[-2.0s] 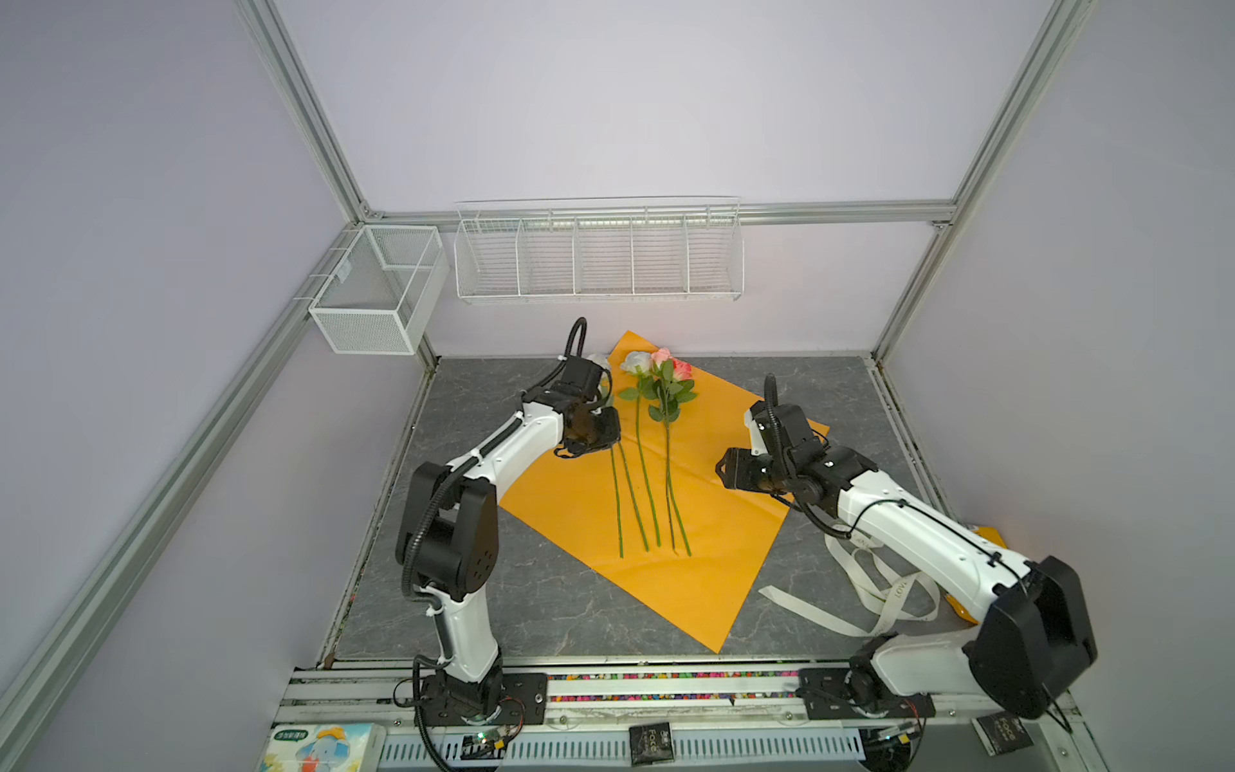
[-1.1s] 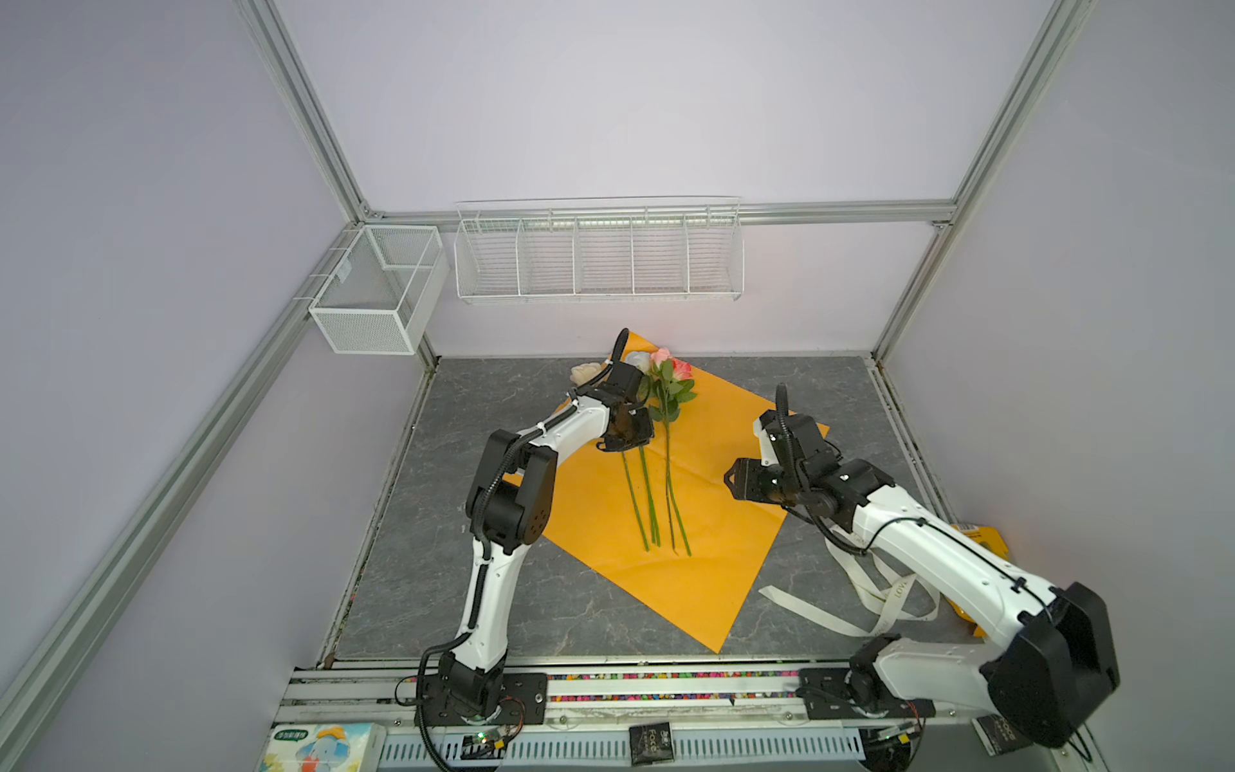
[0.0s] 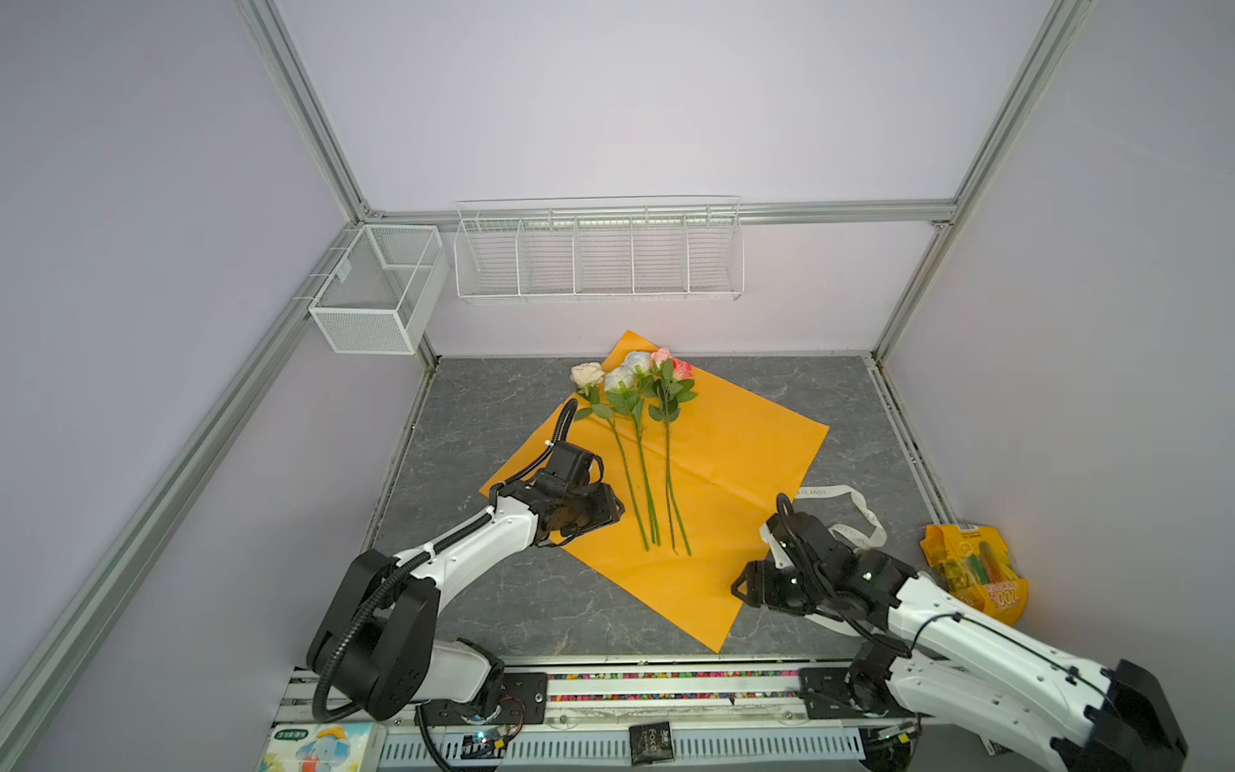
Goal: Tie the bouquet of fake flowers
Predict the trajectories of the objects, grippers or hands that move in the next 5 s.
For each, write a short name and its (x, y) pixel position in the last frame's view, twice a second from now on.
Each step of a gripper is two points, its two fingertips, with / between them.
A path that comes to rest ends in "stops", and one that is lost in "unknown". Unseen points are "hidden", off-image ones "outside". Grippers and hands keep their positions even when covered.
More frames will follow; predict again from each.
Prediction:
left gripper: (616, 521)/(623, 508) (602, 515)/(610, 504) (616, 506)/(623, 496) (619, 508)/(627, 496) (620, 505)/(626, 490) (643, 528)/(650, 516) (653, 538)/(661, 529) (651, 540)/(659, 530) (649, 542)/(656, 533) (641, 549)/(649, 539) (633, 556)/(641, 545)
right gripper: (739, 600)/(731, 587) (731, 621)/(724, 612) (720, 618)/(712, 608) (693, 587)/(683, 577) (692, 540)/(679, 523) (695, 514)/(683, 501) (705, 518)/(695, 508) (726, 536)/(719, 524) (753, 542)/(747, 527) (726, 544)/(720, 531) (696, 546)/(689, 536)

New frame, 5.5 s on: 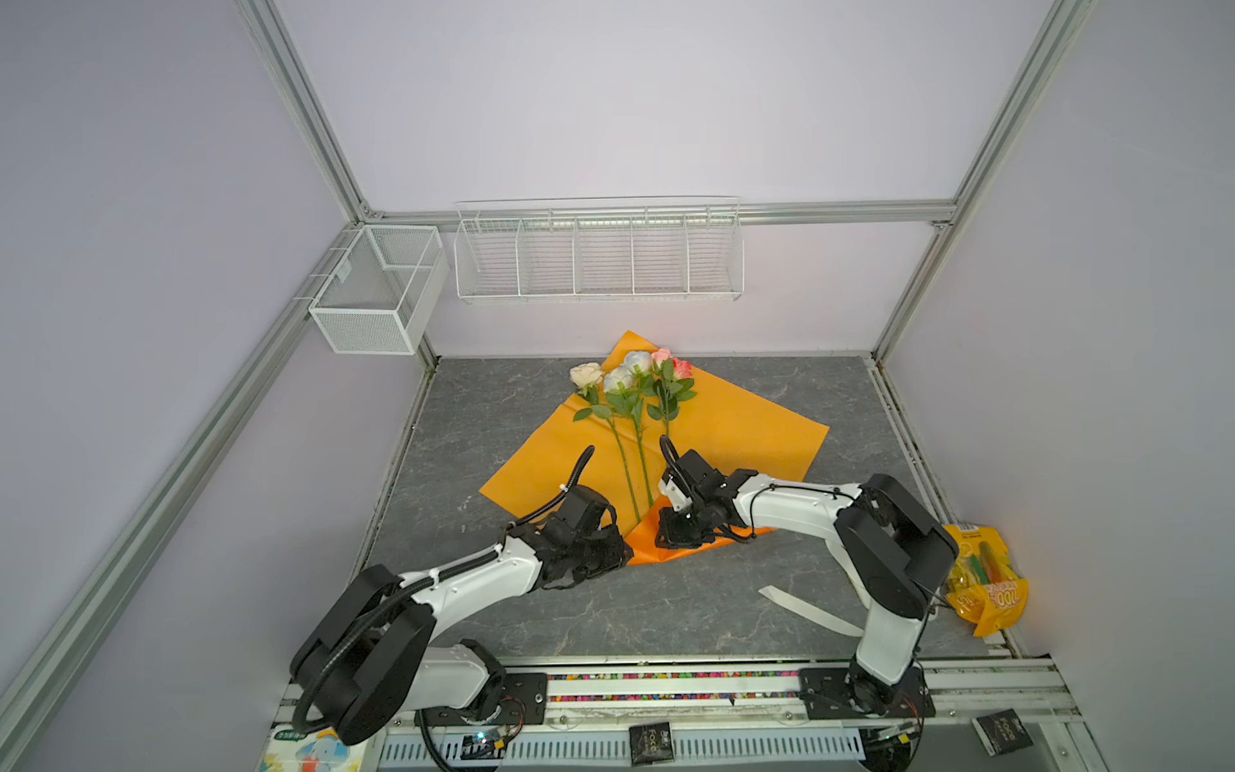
orange wrapping paper: (656, 461) (656, 461) (659, 461) (663, 459) (669, 456) (675, 454) (682, 452) stops
left gripper: (625, 564)/(633, 552) (543, 514)/(550, 503) (518, 494)/(524, 486) (533, 472)/(540, 462) (553, 475)/(566, 455) (572, 471)/(582, 456) (603, 458)/(609, 450) (615, 456)/(621, 450) (612, 459)/(617, 454) (639, 440)/(645, 434) (643, 440)/(648, 432)

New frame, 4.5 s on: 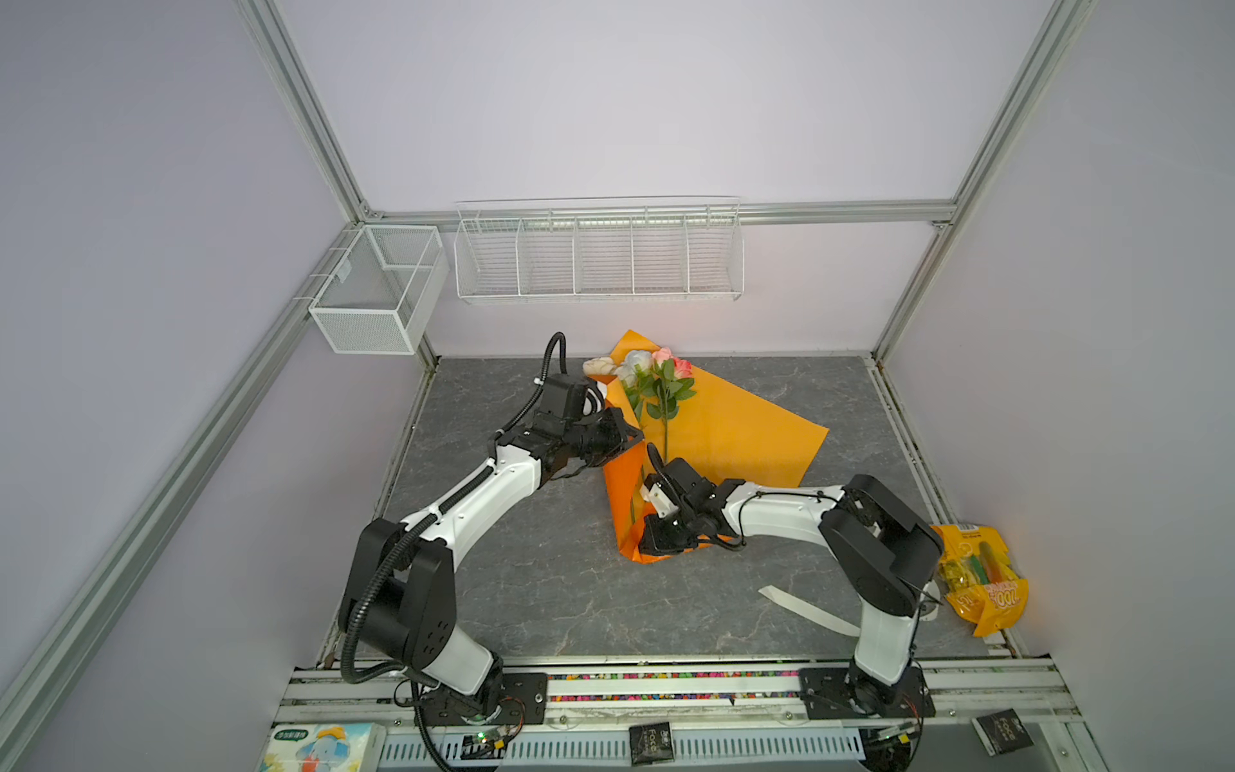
left gripper: (639, 440)/(645, 434) (643, 440)/(648, 432) (636, 440)/(642, 432) (643, 440)/(649, 432) (655, 440)/(661, 432) (670, 440)/(676, 432) (679, 438)/(686, 429) (666, 435)/(679, 420) (650, 459)/(660, 448) (675, 465)/(683, 457) (687, 506)/(697, 498)
right gripper: (646, 556)/(639, 548) (652, 548)/(645, 540) (643, 554)/(635, 547) (653, 552)/(645, 544) (684, 530)/(675, 521) (680, 510)/(666, 494) (677, 494)/(665, 482) (683, 496)/(675, 487) (683, 496)/(675, 488) (702, 492)/(693, 481) (787, 527)/(778, 515)

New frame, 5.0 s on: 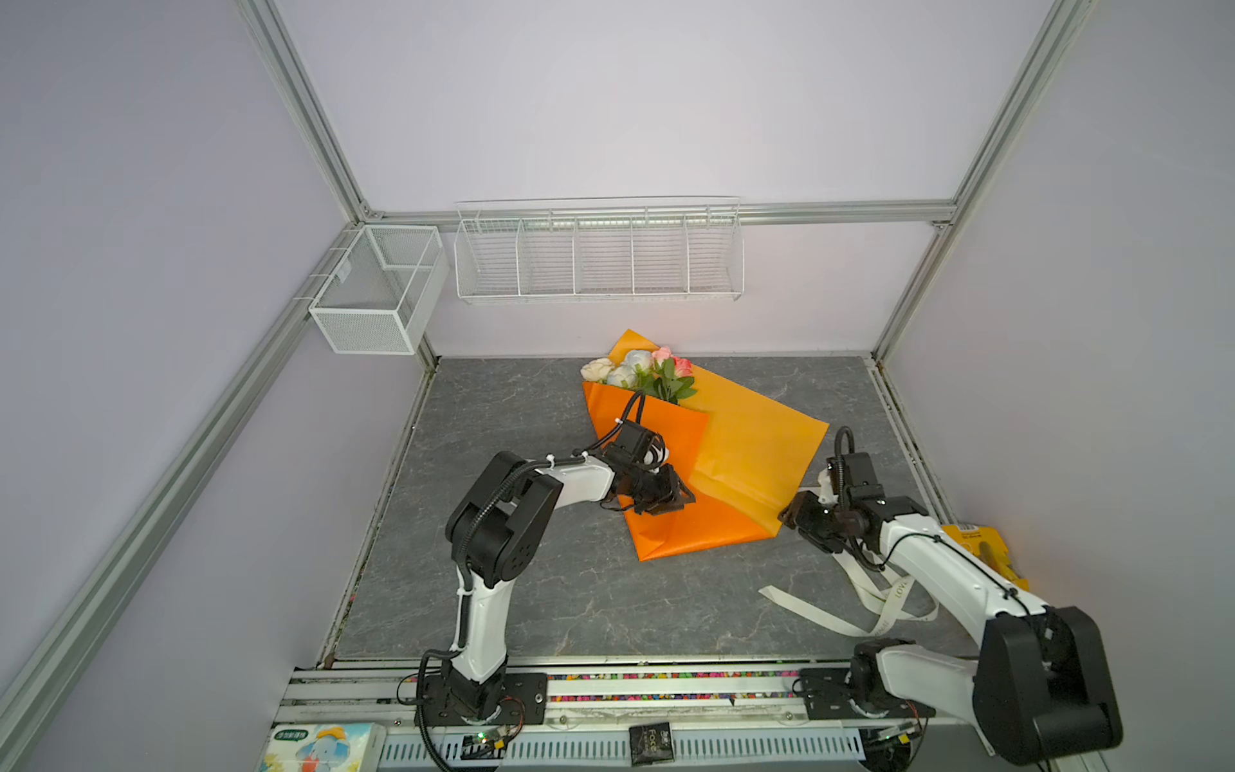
orange wrapping paper: (695, 454) (693, 455) (693, 455) (693, 454) (690, 451) (681, 446) (667, 439) (652, 432) (644, 436) stops
left gripper: (687, 506)/(697, 498) (687, 519)/(695, 512) (688, 525)/(696, 518) (690, 528)/(698, 523) (690, 542)/(697, 537) (680, 539)/(688, 533) (663, 517)/(671, 510) (646, 496)/(654, 488) (629, 494)/(637, 485) (610, 493)/(619, 478) (587, 475)/(599, 452)
right gripper: (787, 527)/(778, 515) (785, 523)/(771, 510) (779, 511)/(765, 498) (775, 499)/(761, 488) (769, 489)/(758, 480) (747, 477)/(738, 468) (714, 467)/(708, 456) (681, 457)/(677, 444) (654, 463)/(651, 450) (631, 471)/(627, 460) (627, 478)/(620, 467)

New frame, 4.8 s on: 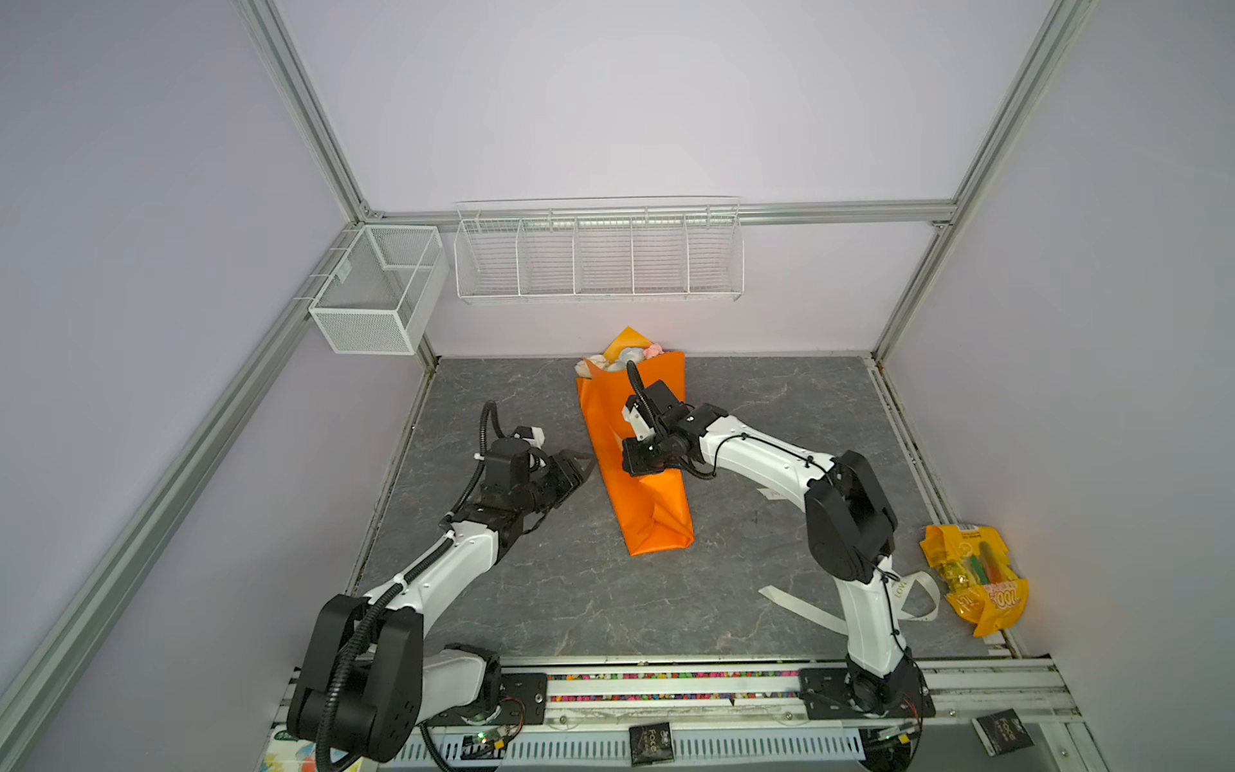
left gripper: (581, 481)/(592, 457) (596, 467)/(609, 444) (607, 457)/(618, 440) (610, 456)/(619, 447) (606, 463)/(614, 457) (603, 463)/(610, 457) (603, 462)/(610, 455) (602, 453)/(612, 438) (606, 449)/(617, 430) (608, 452)/(618, 437) (605, 456)/(614, 447)
right gripper: (629, 475)/(623, 463) (624, 483)/(615, 473) (650, 485)/(637, 472) (668, 520)/(658, 511) (679, 525)/(670, 517) (682, 499)/(672, 491) (683, 465)/(672, 458) stops

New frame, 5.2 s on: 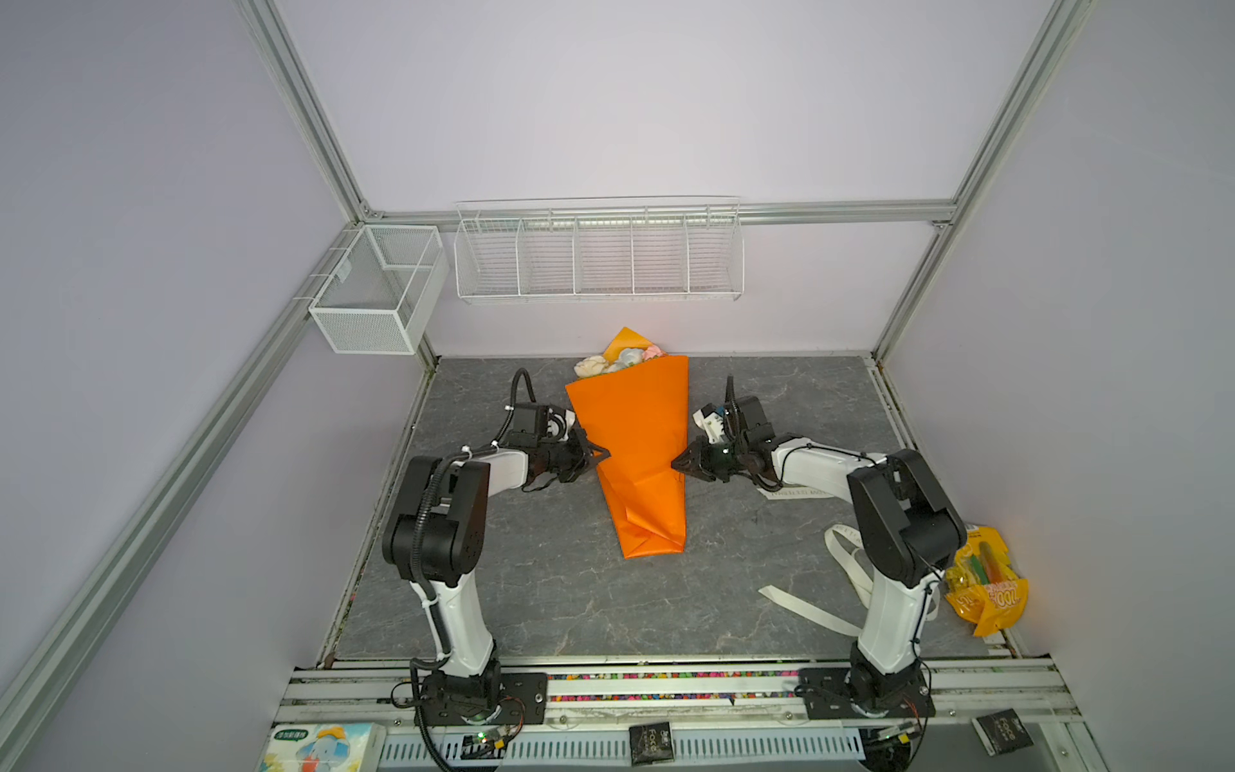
right gripper: (679, 471)/(670, 463) (680, 464)/(671, 457) (681, 456)/(673, 450) (680, 433)/(671, 426) (677, 400)/(668, 390) (692, 403)/(682, 393) (679, 467)/(669, 459) (676, 487)/(667, 479) (679, 516)/(671, 508) (644, 531)/(634, 523) (636, 547)/(627, 539)

